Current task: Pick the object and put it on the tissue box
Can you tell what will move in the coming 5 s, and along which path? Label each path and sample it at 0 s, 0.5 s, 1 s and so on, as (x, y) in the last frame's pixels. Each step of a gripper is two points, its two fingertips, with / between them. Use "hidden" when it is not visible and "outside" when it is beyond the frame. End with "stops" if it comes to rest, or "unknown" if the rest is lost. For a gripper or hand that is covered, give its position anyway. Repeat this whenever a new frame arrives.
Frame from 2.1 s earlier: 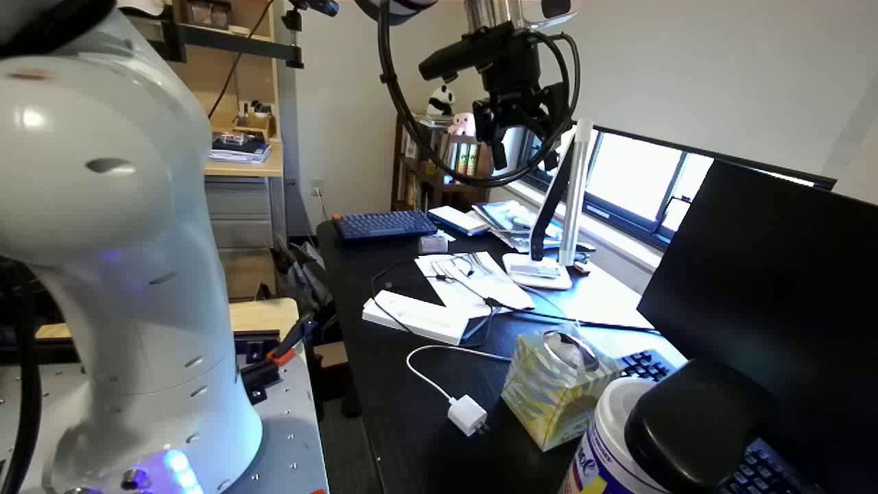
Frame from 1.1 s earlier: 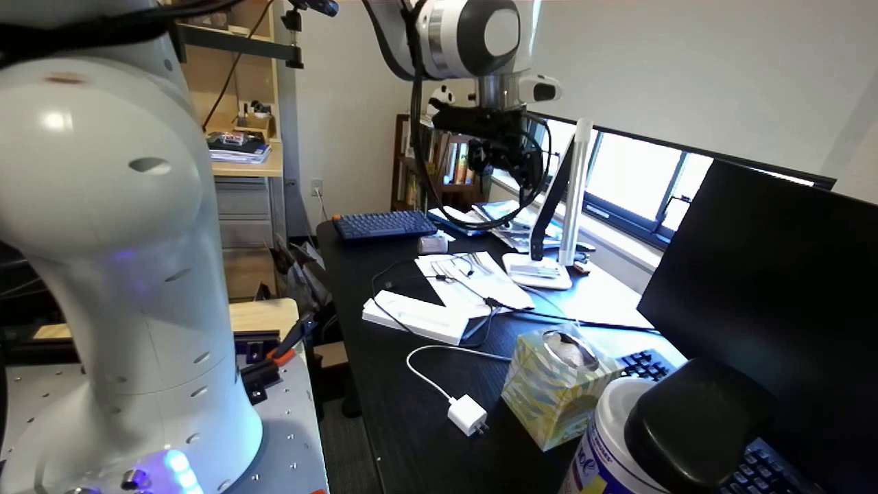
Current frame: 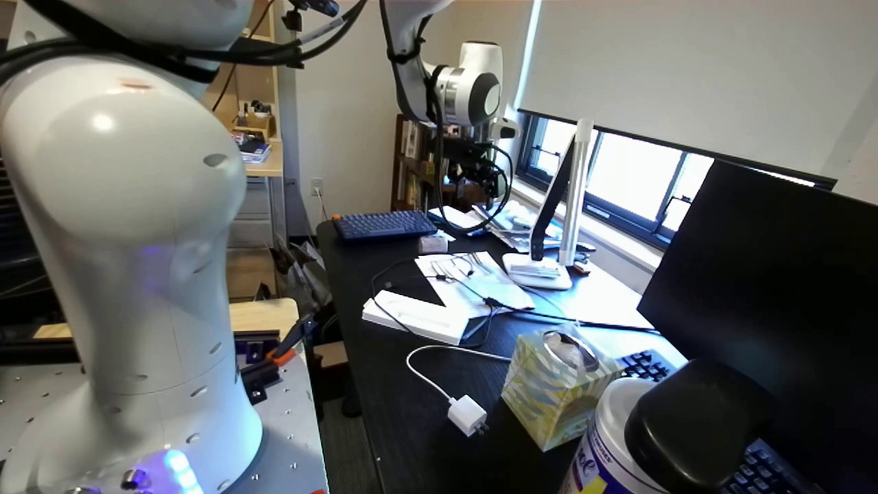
brown bandage roll: (432, 244) (432, 244) (432, 244) (432, 244) (432, 244) (432, 244) (432, 244) (432, 244) (432, 243) (453, 207) (476, 182)
gripper: (488, 209)/(461, 197) (488, 211)/(461, 200) (479, 232)/(454, 219) (467, 232)/(444, 220) (464, 238)/(445, 226) (449, 243)/(433, 231) (444, 247)/(432, 232) (433, 250)/(424, 239) (433, 247)/(427, 240) (456, 213)/(447, 207) (480, 185)/(470, 179)

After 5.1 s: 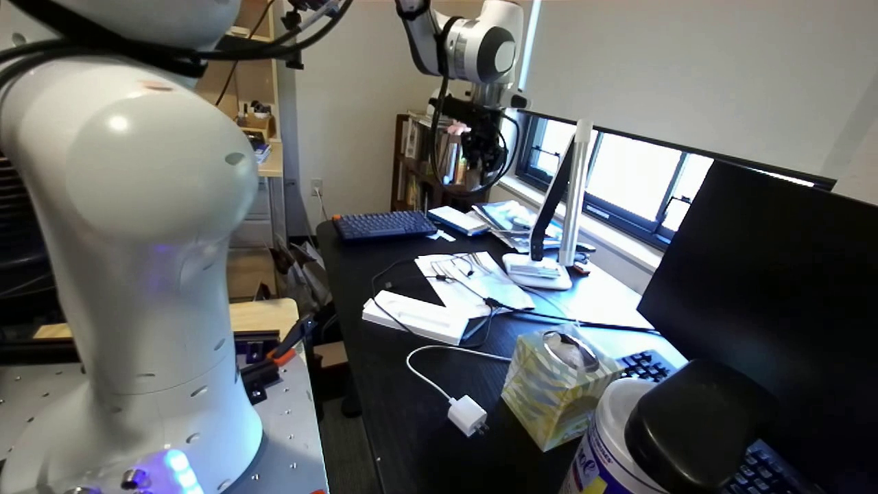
brown bandage roll: (479, 178) (503, 190) (524, 195) (545, 199) (559, 232) (566, 266) (585, 301) (581, 328) (572, 338) (565, 340) (560, 339)
gripper: (484, 184)/(474, 178) (508, 196)/(498, 187) (539, 214)/(528, 201) (555, 205)/(542, 193) (572, 241)/(556, 229) (573, 280)/(556, 266) (599, 317)/(580, 301) (586, 341)/(568, 325) (578, 349)/(560, 332) (569, 353)/(550, 336) (579, 338)/(559, 323)

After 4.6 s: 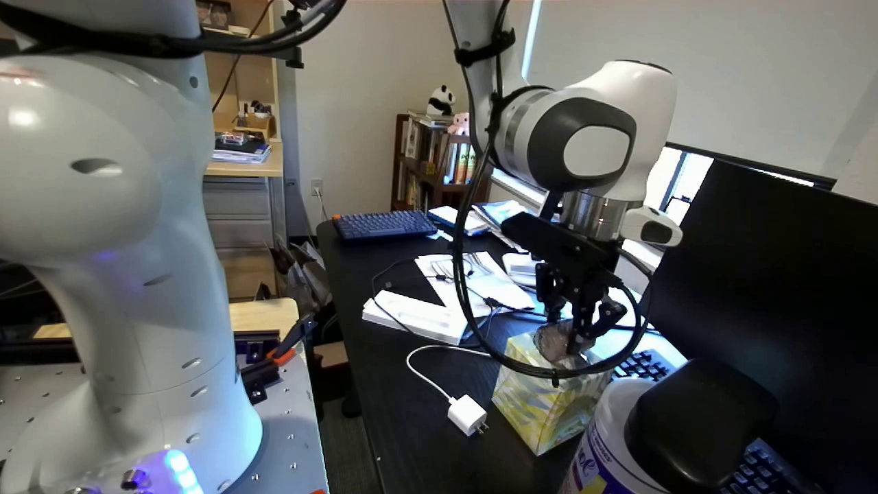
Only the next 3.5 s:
gripper: (570, 351)/(551, 335) (579, 337)/(559, 322) (570, 343)/(550, 327) (557, 349)/(537, 332) (558, 350)/(537, 333) (575, 349)/(546, 328) (588, 347)/(541, 312) (608, 253)/(564, 227)

